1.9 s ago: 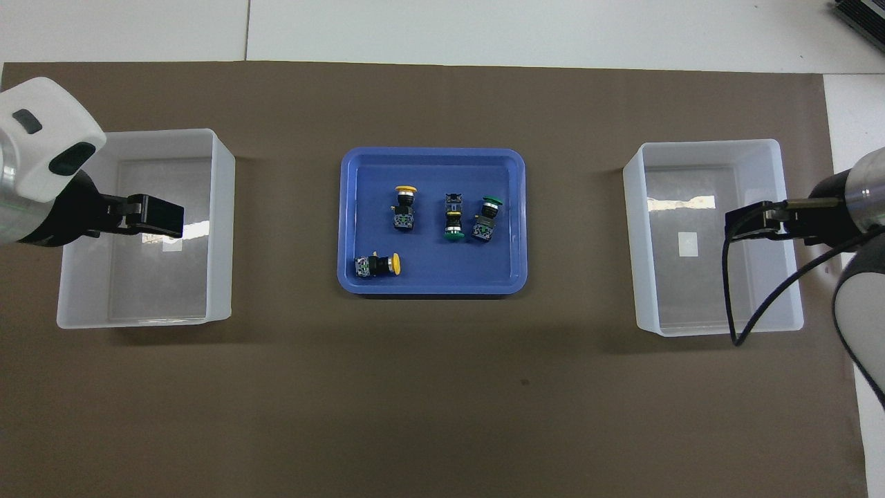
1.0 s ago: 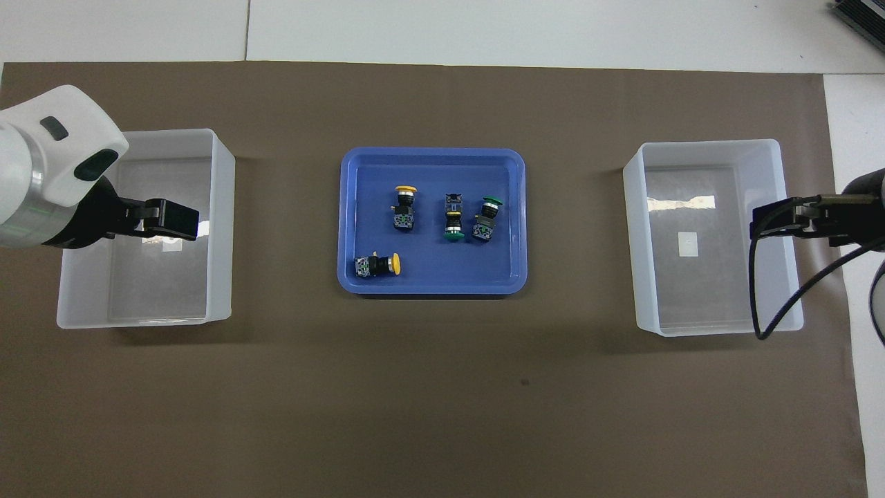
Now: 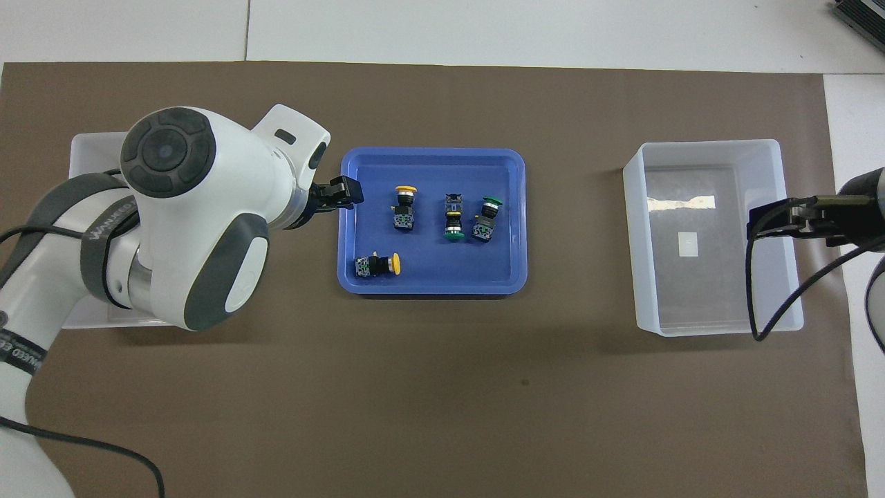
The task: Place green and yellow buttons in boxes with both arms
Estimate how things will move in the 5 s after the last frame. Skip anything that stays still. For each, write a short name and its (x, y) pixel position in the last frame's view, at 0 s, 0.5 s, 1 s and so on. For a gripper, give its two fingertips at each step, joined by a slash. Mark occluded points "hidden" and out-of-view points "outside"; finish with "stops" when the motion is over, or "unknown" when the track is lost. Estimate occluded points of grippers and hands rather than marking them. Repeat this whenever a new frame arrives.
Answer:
yellow push button: (404, 208) (404, 208) (404, 208) (404, 208) hidden hidden hidden (395, 171) (297, 153) (183, 148) (166, 182)
robot's left gripper: (346, 199)/(289, 215) (388, 198)/(337, 211) (418, 197)/(370, 209) (421, 197)/(378, 208) (424, 208)/(388, 216) (416, 213)/(395, 218) (416, 208)/(396, 213) (401, 176)/(379, 183) (316, 161)/(291, 167) (193, 161)/(166, 162) (173, 193)/(147, 193)
robot's right gripper: (829, 236)/(754, 231) (829, 236)/(754, 230) (826, 233)/(751, 228) (823, 234)/(748, 230) (822, 236)/(747, 232) (821, 239)/(746, 234) (819, 222)/(745, 218) (742, 207)/(674, 206) (621, 199)/(563, 198) (554, 207)/(500, 206) (523, 214)/(474, 210)

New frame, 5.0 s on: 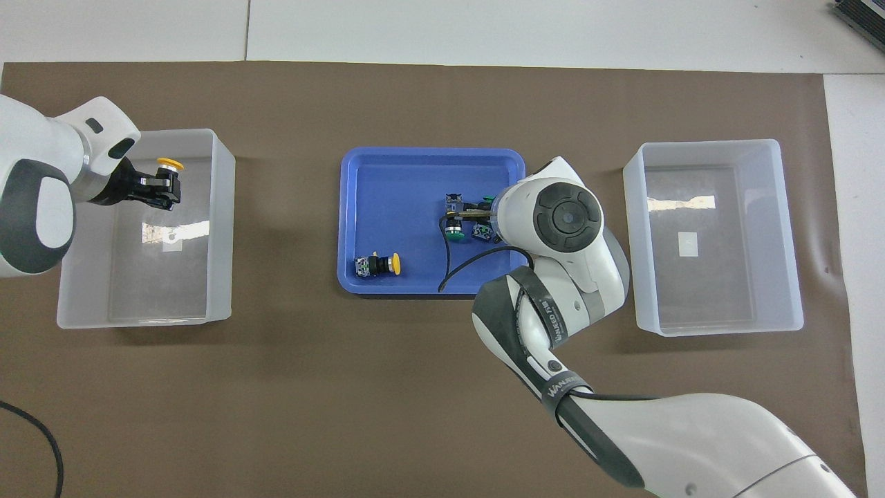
yellow push button: (166, 183) (178, 208) (189, 219) (191, 220) hidden hidden (191, 220) stops
green push button: (485, 219) (485, 219) (485, 217) (527, 188) (640, 185) (710, 205) (728, 232) (718, 251) (719, 261) stops
robot's left gripper: (173, 194)/(148, 195) (184, 219)/(161, 220) (191, 217)/(158, 218) (211, 178)/(159, 187) (313, 196)/(270, 221) (354, 220)/(326, 257) (381, 243)/(362, 283) (391, 239)/(376, 278) (391, 237)/(376, 275) (389, 241)/(380, 266) (388, 235)/(382, 254)
robot's right gripper: (522, 214)/(473, 211) (504, 225)/(467, 220) (495, 227)/(475, 225) (524, 202)/(502, 198) (648, 192)/(623, 188) (746, 220)/(721, 225) (742, 241)/(719, 246) (733, 258)/(711, 262) (742, 264)/(708, 269) (771, 247)/(719, 255) (794, 205)/(734, 216)

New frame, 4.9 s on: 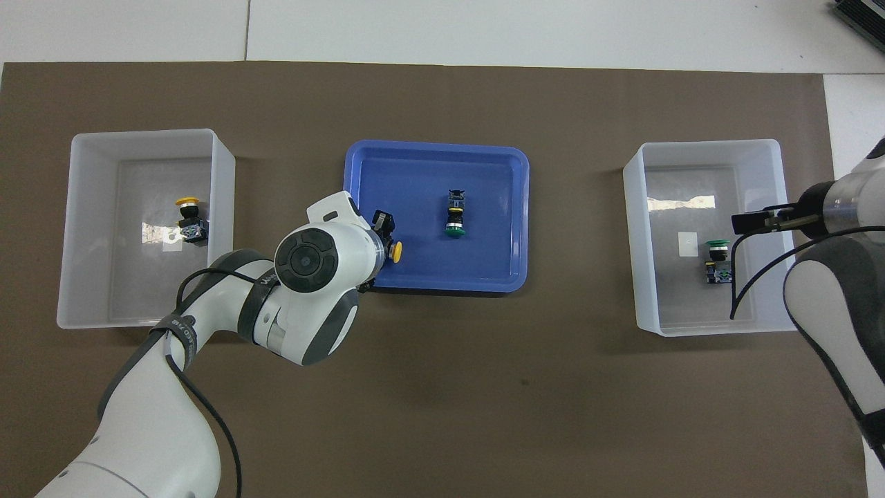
yellow push button: (380, 252) (371, 214) (261, 171) (183, 157) (121, 165) (119, 185) (134, 203) (154, 206) stops
green push button: (455, 213) (455, 213) (455, 213) (455, 213) (455, 213) (462, 212) (476, 210) (562, 209) (669, 229) (706, 252) (693, 265)
robot's left gripper: (387, 237)/(381, 256) (379, 203)/(372, 224) (271, 161)/(257, 182) (198, 156)/(176, 168) (129, 169)/(104, 172) (118, 194)/(95, 194) (141, 206)/(120, 205) (151, 198)/(108, 195) (137, 186)/(85, 183) (136, 203)/(73, 196) (160, 240)/(97, 232)
robot's right gripper: (798, 209)/(738, 219) (725, 187)/(664, 190) (614, 174)/(558, 173) (537, 177)/(485, 176) (496, 193)/(448, 195) (490, 197)/(449, 200) (484, 195)/(468, 196) (577, 188)/(558, 187) (695, 208)/(675, 209) (707, 231)/(690, 235) (701, 249)/(685, 252)

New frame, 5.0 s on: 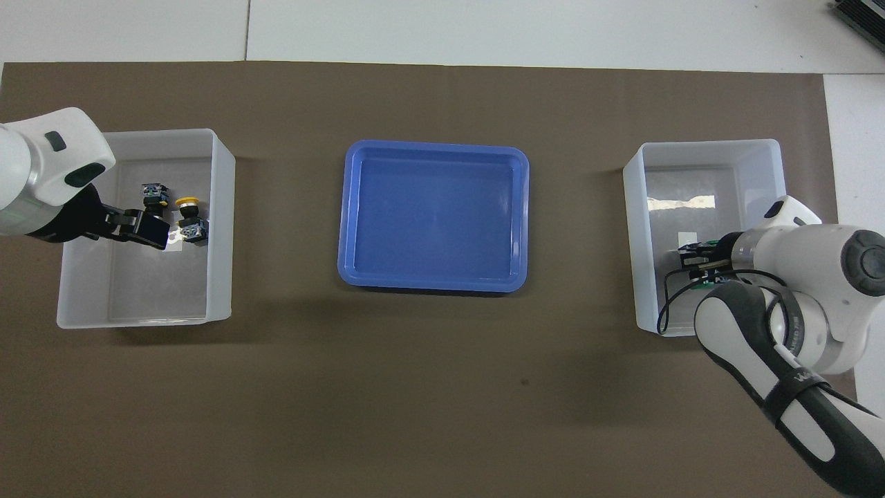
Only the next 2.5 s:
robot's left gripper: (160, 240)/(96, 232) (157, 225)/(84, 223) (158, 216)/(84, 214) (161, 211)/(87, 209) stops
robot's right gripper: (700, 250)/(684, 252) (692, 251)/(675, 254) (706, 250)/(677, 255) (756, 222)/(701, 224) (771, 202)/(708, 198) (803, 216)/(732, 212)

